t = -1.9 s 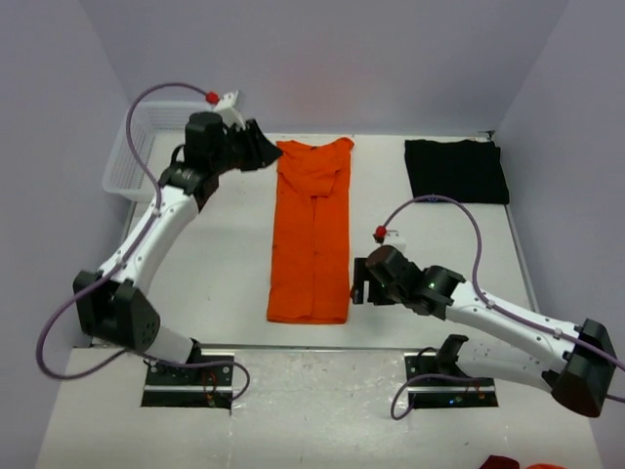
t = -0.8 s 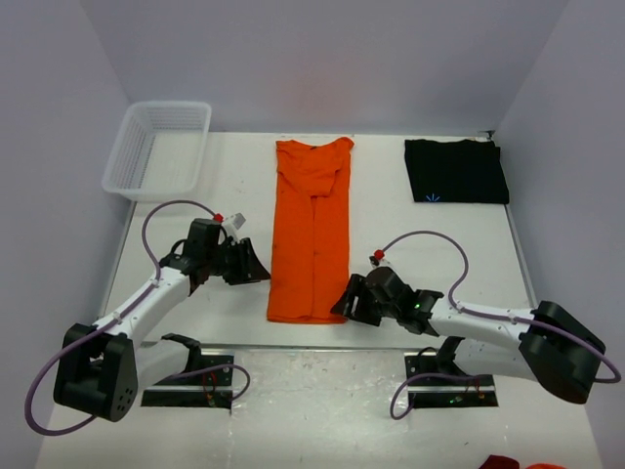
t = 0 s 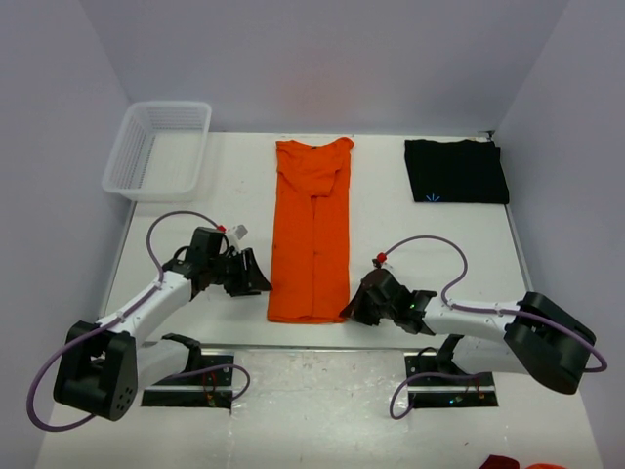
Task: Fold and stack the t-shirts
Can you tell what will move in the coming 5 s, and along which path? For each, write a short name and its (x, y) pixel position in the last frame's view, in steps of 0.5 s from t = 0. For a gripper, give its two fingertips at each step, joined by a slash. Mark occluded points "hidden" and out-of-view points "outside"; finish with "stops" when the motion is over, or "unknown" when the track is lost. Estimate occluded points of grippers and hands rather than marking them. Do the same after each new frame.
orange t-shirt: (311, 233) (311, 233) (312, 233) (312, 234) (312, 236) (312, 237) (312, 240) (315, 245) (315, 242) (315, 234) (316, 219)
robot's left gripper: (262, 291)/(272, 288) (268, 306)/(279, 302) (268, 317)/(279, 313) (278, 318)/(278, 318) (277, 322)/(277, 322) (275, 323)/(275, 323) (272, 325)/(272, 325) (273, 320)/(273, 320) (274, 322)/(274, 322) (286, 295)/(286, 295) (304, 249)/(304, 249)
robot's right gripper: (342, 315)/(342, 315) (342, 315)/(342, 315) (344, 315)/(344, 315) (345, 316)/(345, 316) (348, 317)/(348, 317) (349, 318)/(349, 318) (346, 325)/(346, 325) (355, 332)/(355, 332) (354, 329)/(354, 329) (345, 305)/(345, 305) (352, 255)/(352, 255)

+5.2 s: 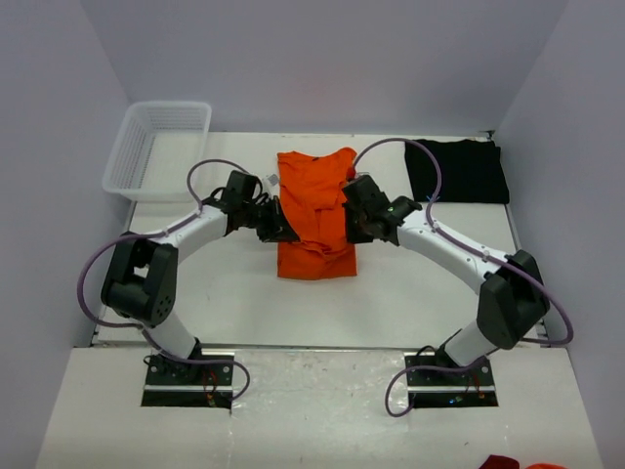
robot's left gripper: (299, 240)/(299, 240) (296, 216)/(296, 216) (297, 211)/(297, 211) (271, 184)/(283, 181) (281, 199)/(291, 196) (284, 205)/(294, 202) (289, 203)/(298, 201) (290, 203)/(298, 201) (290, 202)/(298, 200) (298, 199)/(301, 198) (296, 200)/(296, 200)
robot's right gripper: (350, 238)/(350, 238) (345, 218)/(345, 218) (345, 206)/(349, 205) (343, 188)/(366, 186) (349, 205)/(373, 204) (350, 211)/(375, 211) stops

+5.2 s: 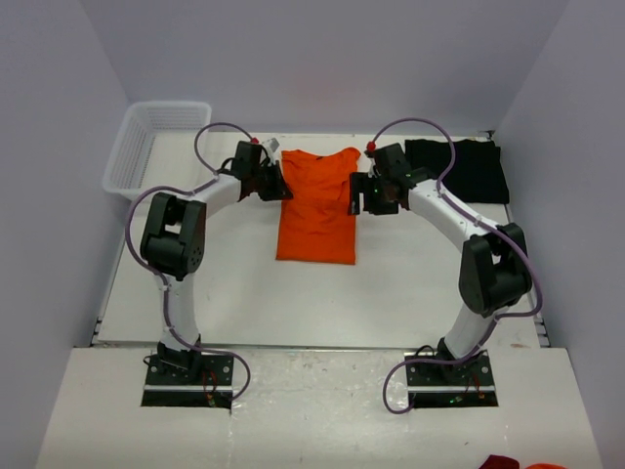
robot's left gripper: (292, 197)/(292, 197) (289, 197)/(289, 197) (282, 198)/(289, 196) (280, 195)/(291, 193) (287, 209)/(297, 207) (284, 205)/(293, 203) (263, 198)/(276, 196) (270, 247)/(282, 244) stops
robot's right gripper: (349, 213)/(373, 213) (345, 214)/(366, 214) (343, 201)/(343, 201) (341, 209)/(341, 209) (344, 212)/(344, 212) (352, 210)/(352, 210) (358, 213)/(374, 214) (351, 262)/(364, 267) (343, 253)/(357, 258) (349, 254)/(354, 256) (349, 256)/(349, 256)

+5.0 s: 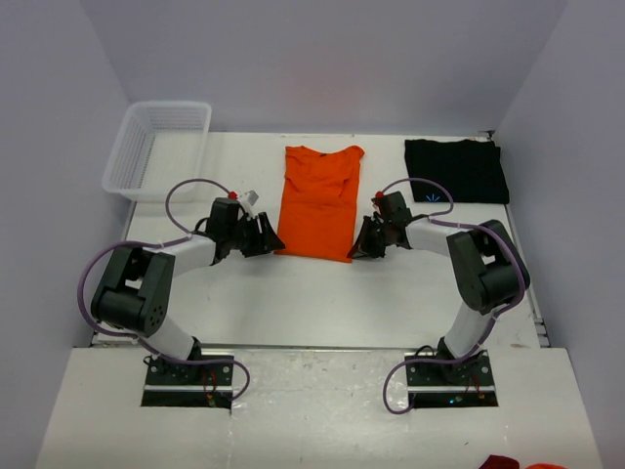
orange t-shirt: (318, 204) (318, 204) (319, 205) (319, 205) (319, 205) (319, 205) (318, 206) (313, 218) (309, 231) (313, 249) (313, 243)
robot's left gripper: (271, 250)/(284, 247) (272, 251)/(285, 248) (276, 245)/(285, 243) (275, 249)/(282, 247) (276, 250)/(283, 249) (277, 251)/(283, 249) (279, 253)/(279, 253) (276, 262)/(276, 262) (272, 282)/(272, 282) (272, 296)/(272, 296) (272, 272)/(272, 272)
robot's right gripper: (349, 256)/(349, 256) (349, 256)/(349, 256) (350, 256)/(350, 256) (349, 256)/(352, 257) (348, 258)/(357, 261) (345, 260)/(348, 261) (346, 261)/(347, 261) (347, 264)/(347, 264) (345, 291)/(346, 291) (351, 306)/(351, 306) (351, 275)/(351, 275)

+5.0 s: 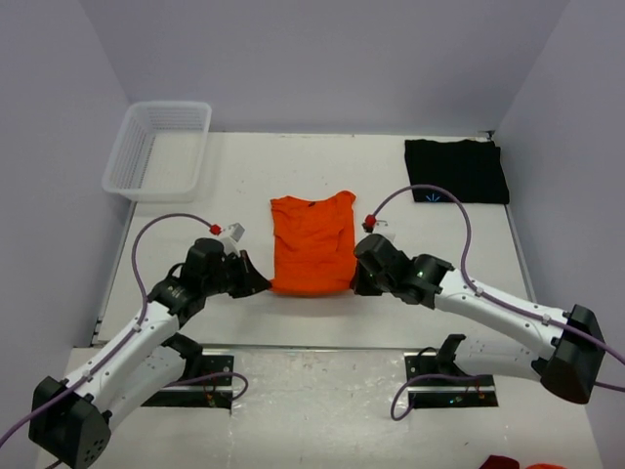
orange t-shirt: (313, 245) (314, 225) (312, 205) (310, 195) (311, 195) (314, 207) (318, 246) (322, 276) stops
robot's left gripper: (270, 284)/(270, 284) (277, 206)/(277, 206) (272, 176)/(275, 175) (272, 139)/(274, 139) (307, 195)/(307, 195) (299, 218)/(299, 218) (297, 259)/(297, 259) (280, 275)/(280, 275) (304, 280)/(304, 280) (301, 296)/(301, 296) (297, 303)/(297, 303)
robot's right gripper: (353, 284)/(353, 284) (352, 213)/(353, 213) (336, 172)/(354, 172) (357, 147)/(357, 147) (327, 189)/(327, 189) (334, 214)/(334, 214) (339, 260)/(339, 260) (343, 291)/(343, 291) (349, 255)/(349, 255) (361, 260)/(361, 260) (361, 254)/(361, 254)

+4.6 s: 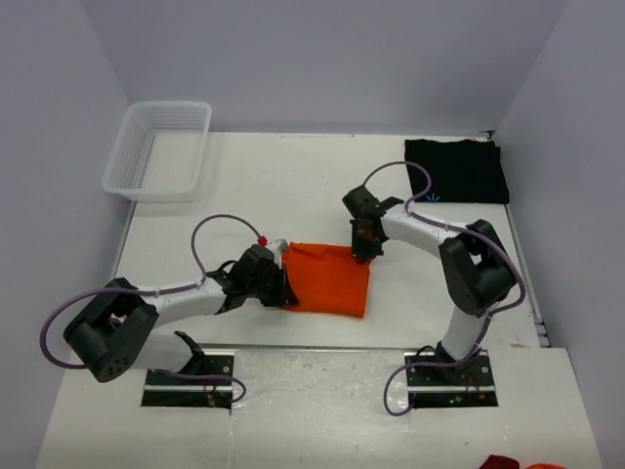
robot's left gripper: (298, 302)/(298, 302) (298, 304)/(298, 304) (301, 288)/(301, 288) (319, 254)/(319, 254) (304, 255)/(304, 255) (300, 254)/(300, 254) (279, 249)/(279, 249) (276, 236)/(276, 236) (287, 275)/(287, 275) (287, 286)/(287, 286) (282, 274)/(282, 274)
robot's right gripper: (360, 261)/(360, 261) (362, 248)/(362, 248) (365, 227)/(365, 227) (363, 273)/(363, 273) (342, 291)/(342, 291) (334, 300)/(334, 300) (339, 300)/(339, 300) (342, 282)/(342, 282) (351, 304)/(351, 304) (350, 313)/(350, 313) (345, 278)/(345, 278)

